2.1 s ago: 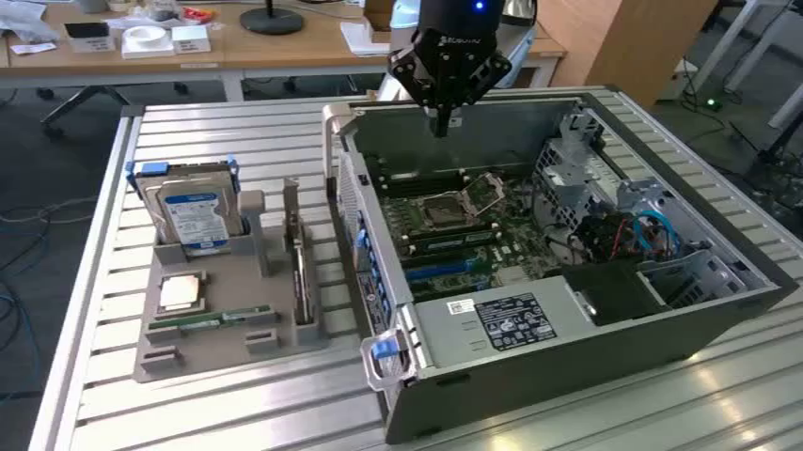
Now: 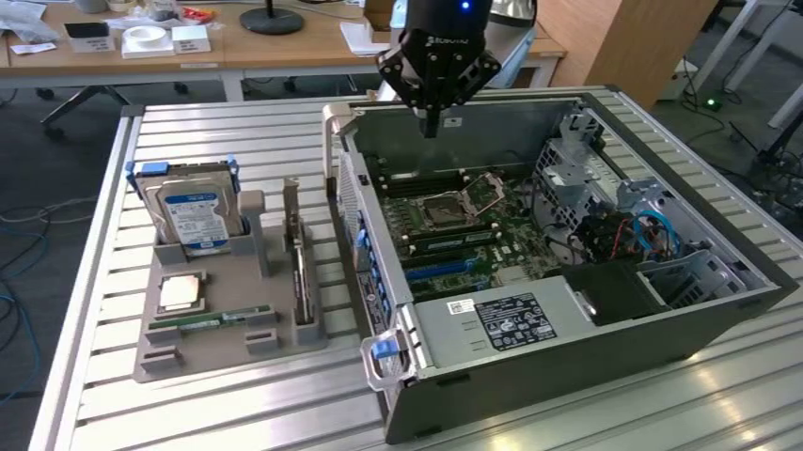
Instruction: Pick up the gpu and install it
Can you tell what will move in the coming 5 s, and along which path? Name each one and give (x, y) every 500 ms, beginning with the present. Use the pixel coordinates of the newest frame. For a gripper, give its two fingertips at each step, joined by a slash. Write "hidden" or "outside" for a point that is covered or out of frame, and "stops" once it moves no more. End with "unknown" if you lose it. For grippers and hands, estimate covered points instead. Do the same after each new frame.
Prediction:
gripper: (427, 135)/(427, 135) (415, 136)/(414, 136) (402, 137)/(401, 137) (392, 138)/(391, 138) (381, 139)/(381, 139) (369, 140)/(369, 140) (357, 141)/(356, 141) (344, 143)/(343, 143) (332, 144)/(331, 144) (319, 145)/(319, 145) (308, 146)/(307, 146)

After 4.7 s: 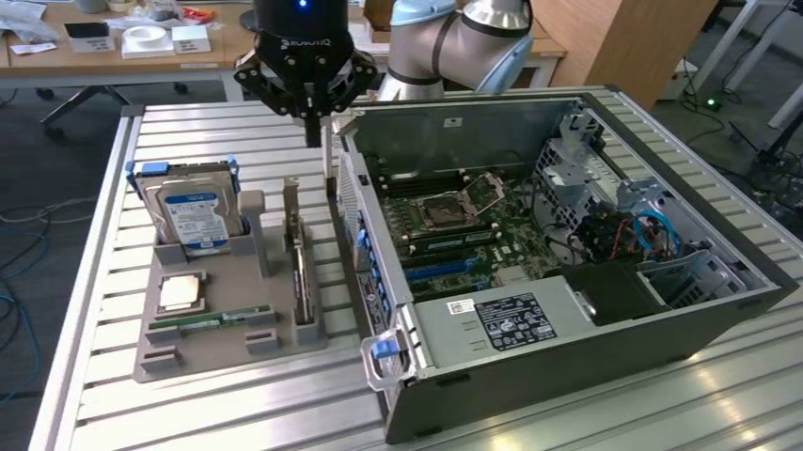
gripper: (314, 145)/(314, 145) (303, 146)/(303, 147) (302, 147)/(301, 147) (296, 148)/(296, 148) (289, 151)/(289, 151) (288, 156)/(287, 156) (286, 161)/(286, 161) (285, 165)/(285, 165) (285, 166)/(285, 166) (286, 169)/(285, 169) (286, 174)/(286, 174)

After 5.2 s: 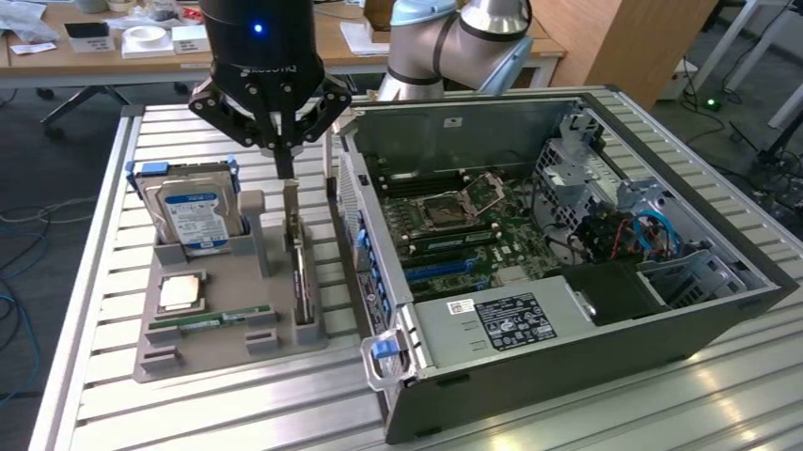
gripper: (287, 176)/(286, 176) (287, 177)/(286, 177) (287, 179)/(286, 179) (282, 181)/(282, 181) (282, 181)/(281, 181) (282, 181)/(281, 181) (283, 181)/(281, 181) (292, 180)/(271, 182) (299, 179)/(265, 182) (299, 181)/(265, 184) (300, 187)/(266, 190)

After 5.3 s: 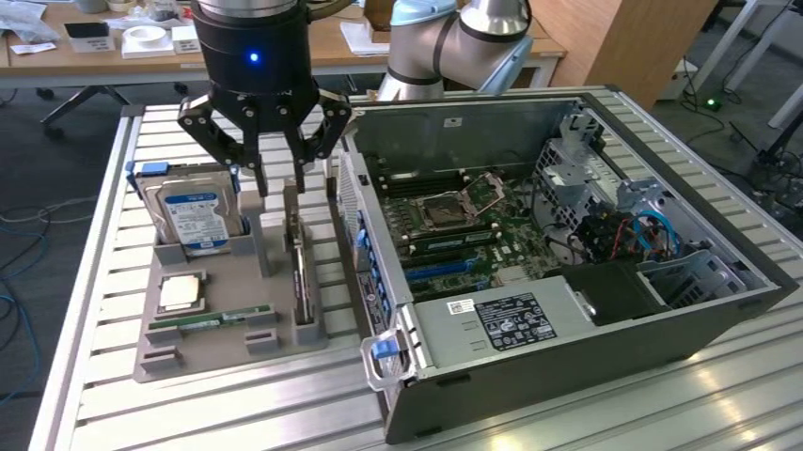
gripper: (300, 191)/(267, 194) (300, 194)/(267, 197) (300, 194)/(267, 197) (300, 194)/(267, 197) (300, 196)/(268, 199) (301, 202)/(269, 205) (302, 208)/(270, 211) (302, 213)/(271, 216) stops

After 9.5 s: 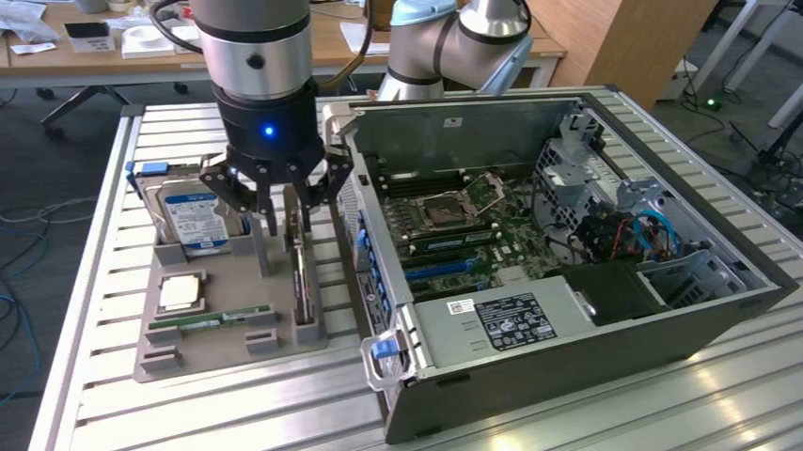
gripper: (307, 228)/(276, 231) (307, 232)/(277, 235) (308, 236)/(277, 239) (308, 241)/(278, 245) (309, 247)/(279, 250) (309, 252)/(280, 255) (309, 254)/(280, 257) (312, 254)/(283, 257) (312, 254)/(283, 257) (312, 258)/(284, 261) (313, 262)/(285, 265)

